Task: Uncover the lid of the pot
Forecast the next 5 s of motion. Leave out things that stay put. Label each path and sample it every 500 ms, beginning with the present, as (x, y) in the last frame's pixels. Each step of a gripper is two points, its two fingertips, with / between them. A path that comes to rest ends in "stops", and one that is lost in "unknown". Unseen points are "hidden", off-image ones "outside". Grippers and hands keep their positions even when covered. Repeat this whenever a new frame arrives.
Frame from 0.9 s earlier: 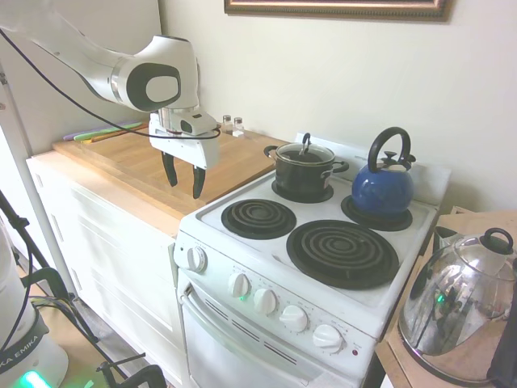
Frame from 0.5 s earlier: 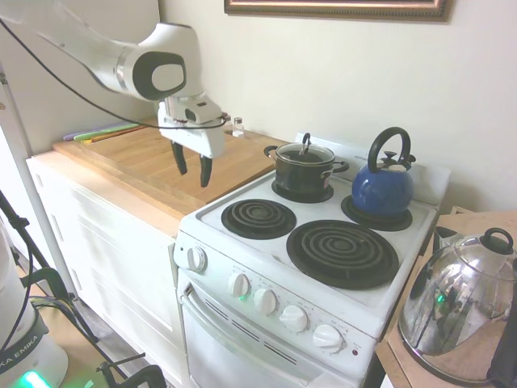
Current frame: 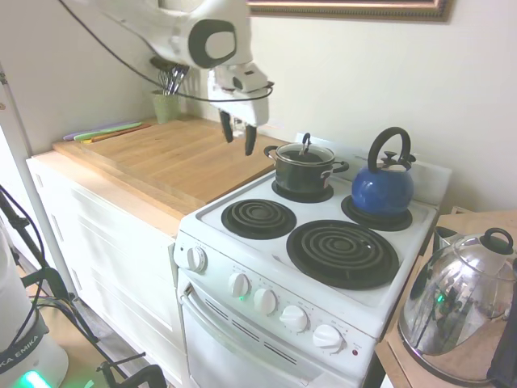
glass pot lid: (305, 152) (305, 152) (305, 152) (305, 152) (305, 152) (308, 153) (310, 138) (266, 102) (199, 114) (170, 155) (169, 158)
gripper: (254, 149)/(237, 137) (296, 132)/(277, 122) (310, 137)/(289, 128) (310, 139)/(297, 133) (308, 138)/(304, 136) (309, 138)/(309, 138) (311, 123)/(311, 123) (264, 83)/(264, 83) (188, 105)/(188, 105) (165, 141)/(165, 141) (160, 145)/(160, 145)

